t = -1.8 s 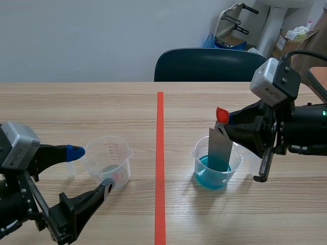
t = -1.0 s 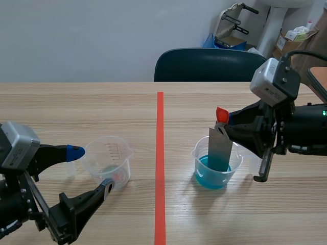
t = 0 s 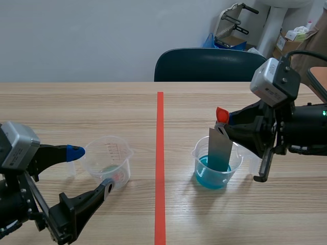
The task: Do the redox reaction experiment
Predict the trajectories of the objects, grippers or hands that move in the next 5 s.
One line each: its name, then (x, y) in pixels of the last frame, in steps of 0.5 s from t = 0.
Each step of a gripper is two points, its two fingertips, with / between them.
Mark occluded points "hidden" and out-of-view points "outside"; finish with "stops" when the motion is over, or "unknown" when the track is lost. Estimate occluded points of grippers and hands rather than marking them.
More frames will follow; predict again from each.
metal plate with red clip: (220, 143) (220, 143) (220, 143) (220, 143) (220, 143) (220, 143) (220, 142) (220, 141) (222, 120) (226, 102) (231, 93)
robot's right gripper: (221, 126)/(221, 125) (221, 126)/(221, 125) (221, 126)/(221, 125) (221, 126)/(221, 125) (221, 126)/(221, 125) (221, 126)/(221, 125) (221, 126)/(221, 125) (221, 121)/(221, 120) (223, 88)/(223, 87) (228, 68)/(229, 67) (237, 58)/(237, 57)

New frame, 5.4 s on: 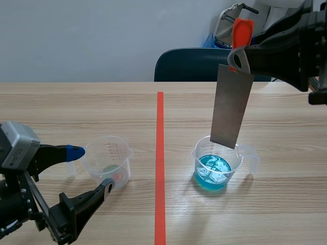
robot's left gripper: (82, 154)/(108, 179) (82, 154)/(108, 179) (82, 154)/(108, 179) (82, 154)/(108, 179) (82, 154)/(108, 179) (82, 154)/(108, 179) (82, 154)/(108, 179) (82, 154)/(108, 179) (100, 161)/(103, 164) (169, 128)/(169, 128) (182, 136)/(182, 136)

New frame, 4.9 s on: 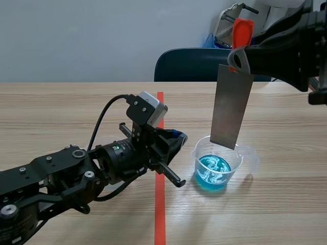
robot's left gripper: (182, 137)/(182, 137) (148, 135)/(148, 135) (97, 172)/(97, 172) (68, 180)/(68, 180) (48, 194)/(48, 194) (47, 193)/(47, 193) (45, 189)/(45, 189) (45, 189)/(45, 189) (45, 189)/(45, 189) (29, 177)/(56, 196) (25, 174)/(55, 193)

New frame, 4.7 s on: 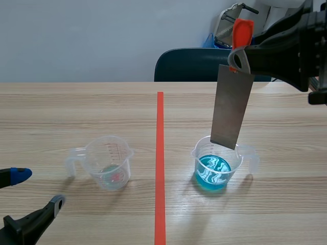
metal plate with red clip: (232, 90) (232, 90) (232, 90) (232, 90) (232, 90) (232, 90) (232, 90) (232, 90) (232, 90) (206, 74) (131, 71)
robot's right gripper: (237, 58)/(237, 57) (237, 58)/(237, 57) (237, 58)/(237, 57) (237, 58)/(237, 57) (237, 58)/(237, 57) (237, 58)/(237, 57) (237, 58)/(237, 57) (237, 58)/(237, 57) (237, 58)/(237, 57) (212, 39)/(213, 38) (123, 37)/(124, 36)

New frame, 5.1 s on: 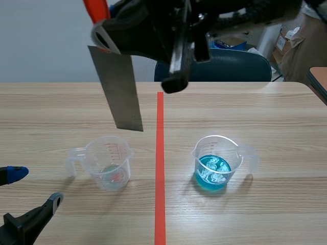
metal plate with red clip: (114, 71) (77, 80) (73, 75) (72, 81) stops
robot's right gripper: (102, 36)/(103, 34) (61, 46)/(61, 45) (54, 45)/(55, 44) stops

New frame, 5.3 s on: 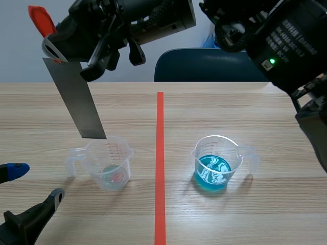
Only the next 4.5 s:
metal plate with red clip: (71, 80) (81, 89) (92, 109) (96, 128) (98, 142) (98, 143) (98, 146) (95, 154) (93, 161) (93, 161)
robot's right gripper: (52, 46)/(53, 45) (67, 59)/(68, 58) (80, 80)/(80, 79) (84, 105)/(84, 105) (87, 122)/(88, 121) (87, 122)/(88, 121) (82, 138)/(95, 109) (71, 146)/(91, 103) stops

